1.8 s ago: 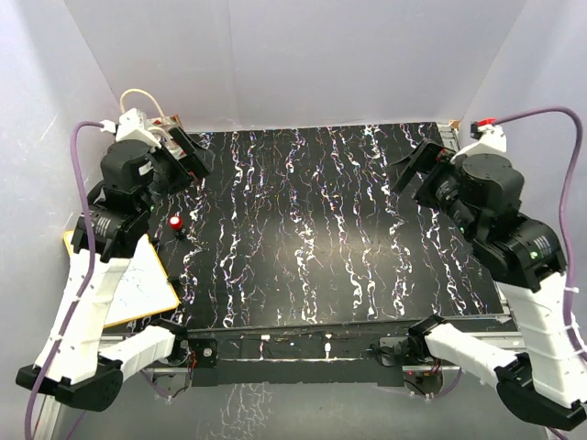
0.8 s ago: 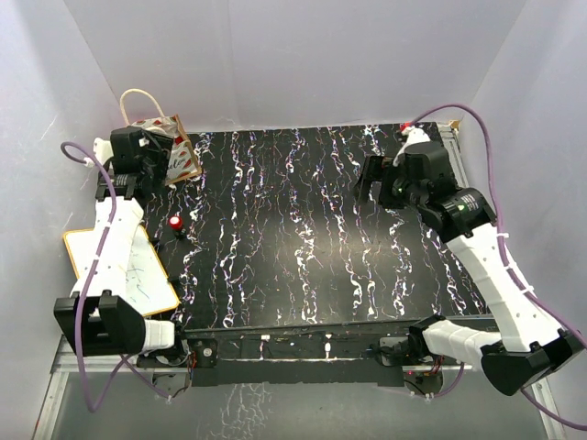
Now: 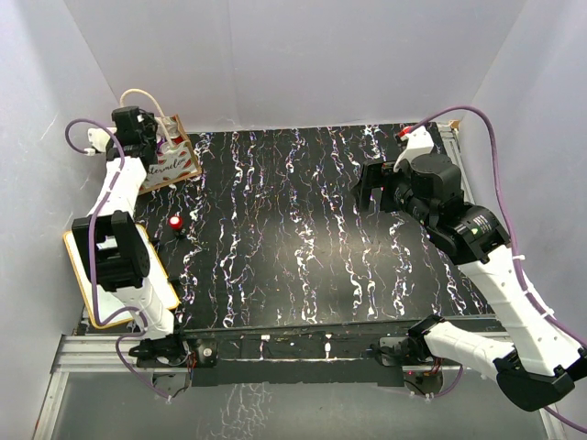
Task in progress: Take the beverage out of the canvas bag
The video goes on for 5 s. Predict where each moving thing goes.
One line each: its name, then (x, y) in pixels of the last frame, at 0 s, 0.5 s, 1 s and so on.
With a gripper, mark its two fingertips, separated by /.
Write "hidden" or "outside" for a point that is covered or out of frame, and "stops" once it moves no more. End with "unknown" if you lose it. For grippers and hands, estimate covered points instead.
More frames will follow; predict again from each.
canvas bag with rope handles: (164, 156) (164, 156) (164, 156) (169, 159) (193, 163) (262, 166) (299, 209) (296, 230) (296, 235) stops
black and yellow can: hidden hidden hidden hidden hidden hidden (279, 192) (272, 209) (271, 212) hidden hidden
blue and silver can: hidden hidden hidden hidden hidden hidden (296, 184) (291, 203) hidden hidden hidden
red cola can: hidden hidden hidden hidden hidden hidden (286, 212) (278, 230) stops
purple soda can: hidden hidden hidden hidden hidden hidden (307, 201) (302, 222) stops
robot's left gripper: (150, 148)/(147, 119) (139, 135)/(133, 103) (151, 126)/(150, 117) (179, 131)/(179, 128) (243, 135)/(244, 133) (307, 180)/(308, 178) (273, 234)/(275, 232) (254, 249)/(255, 247) (261, 250)/(262, 248) (258, 258)/(260, 257) (252, 254)/(254, 252)
robot's right gripper: (353, 188)/(391, 183) (351, 188)/(388, 182) (351, 188)/(388, 182) (344, 190)/(380, 184) (341, 191)/(376, 184) (343, 190)/(378, 184) (323, 202)/(355, 195) (287, 244)/(313, 231) (278, 228)/(304, 217) (279, 217)/(301, 207) (262, 211)/(282, 198)

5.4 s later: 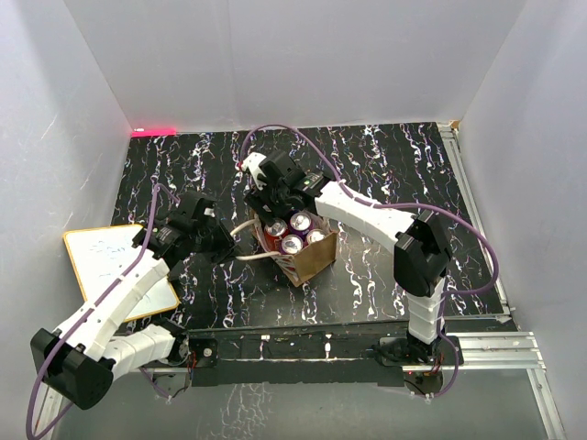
black and yellow can: hidden hidden hidden hidden (265, 209) (267, 199) (293, 184) (340, 155) (379, 162) (385, 172) (384, 173)
robot's right gripper: (264, 217)/(281, 199) (261, 218)/(276, 197) (257, 223)/(271, 201) (256, 218)/(268, 202) (256, 211)/(270, 198) (262, 192)/(281, 185) (295, 166)/(313, 173) (343, 134)/(355, 147) (384, 150)/(402, 159) (387, 163)/(406, 168) (378, 165)/(408, 171)

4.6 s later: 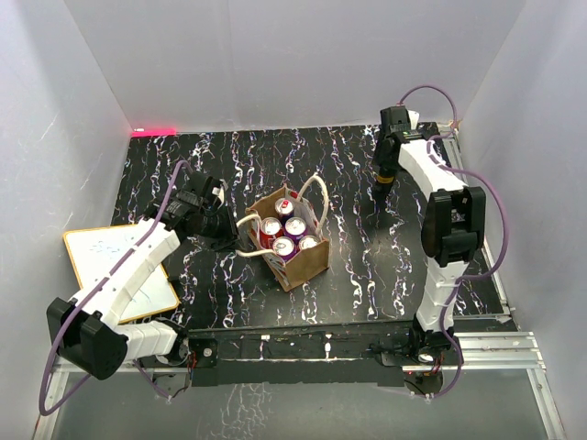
blue and silver can: (284, 214) (284, 214) (284, 214) (284, 214) (284, 214) hidden hidden (290, 201) (309, 180) (351, 181) (391, 212)
robot's left gripper: (243, 249)/(245, 248) (246, 245)/(248, 244) (251, 258)/(253, 257) (253, 260)/(254, 258) (252, 256)/(254, 254) (251, 258)/(252, 257) (251, 259)/(253, 257) (251, 260)/(253, 259) (254, 263)/(256, 261) (255, 267)/(257, 266) (255, 268)/(257, 267)
robot's right gripper: (384, 164)/(402, 168) (379, 159)/(411, 167) (345, 218)/(375, 223) (307, 231)/(330, 229) (265, 209)/(297, 207) (269, 214)/(299, 209) (277, 213)/(294, 209) (272, 201)/(291, 197) (305, 170)/(321, 174) (351, 151)/(367, 156) (393, 209)/(411, 218)

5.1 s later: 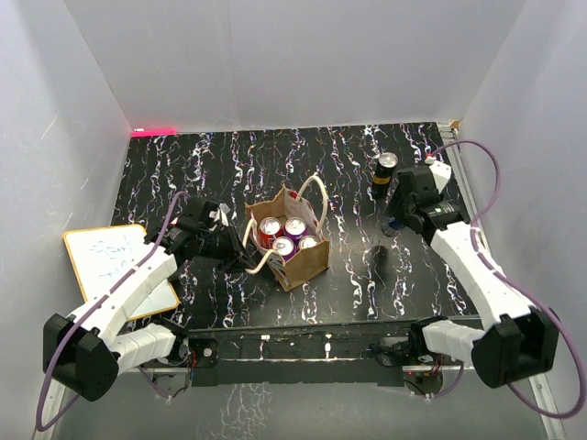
blue and silver can: (396, 220) (410, 193) (410, 183) stops
red cola can: (270, 233) (270, 233) (270, 233) (270, 233) (270, 233) (270, 233) (270, 233) (270, 233) (269, 235) (269, 235) (267, 220)
robot's left gripper: (255, 268)/(257, 267) (253, 263)/(255, 262) (249, 263)/(251, 262) (248, 262)/(250, 261) (250, 262)/(252, 261) (253, 270)/(255, 269) (253, 268)/(254, 267) (248, 272)/(250, 271) (245, 275)/(247, 274) stops
robot's right gripper: (395, 210)/(414, 218) (413, 180)/(431, 187) (406, 175)/(423, 182) (407, 172)/(431, 182) (400, 188)/(427, 203) (347, 238)/(371, 250) (259, 235)/(285, 224) (264, 240)/(280, 214) (261, 245)/(275, 219) (264, 241)/(275, 223) (256, 224)/(273, 208)

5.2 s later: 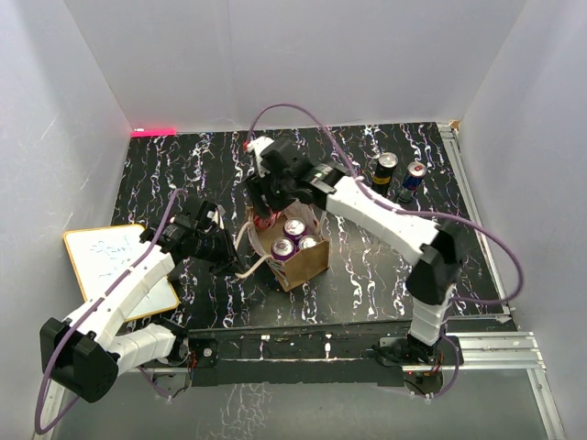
red cola can: (266, 214) (324, 225) (367, 233) (377, 218) (384, 206) stops
robot's right gripper: (258, 210)/(278, 196) (318, 213)/(340, 216) (362, 224)/(387, 228) (386, 201)/(409, 207) (379, 199)/(400, 204) (377, 199)/(400, 204) (377, 199)/(410, 205) (351, 229)/(378, 238) (271, 202)/(300, 201) (278, 220)/(312, 221) (281, 228)/(314, 232)

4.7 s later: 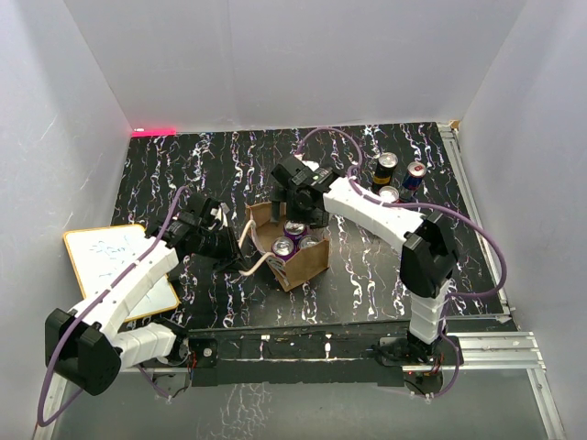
purple soda can: (294, 231) (294, 231) (293, 227) (287, 217) (273, 223) (303, 181) (379, 173) (423, 203) (424, 207) (418, 209) (415, 209)
robot's right gripper: (279, 223)/(313, 226) (284, 229)/(314, 234) (286, 231)/(309, 235) (279, 208)/(302, 215) (268, 210)/(284, 222) (269, 181)/(280, 195) (380, 161)/(393, 177) (431, 195)/(453, 213) (421, 199)/(440, 214) (415, 201)/(432, 217) (409, 197)/(433, 218)

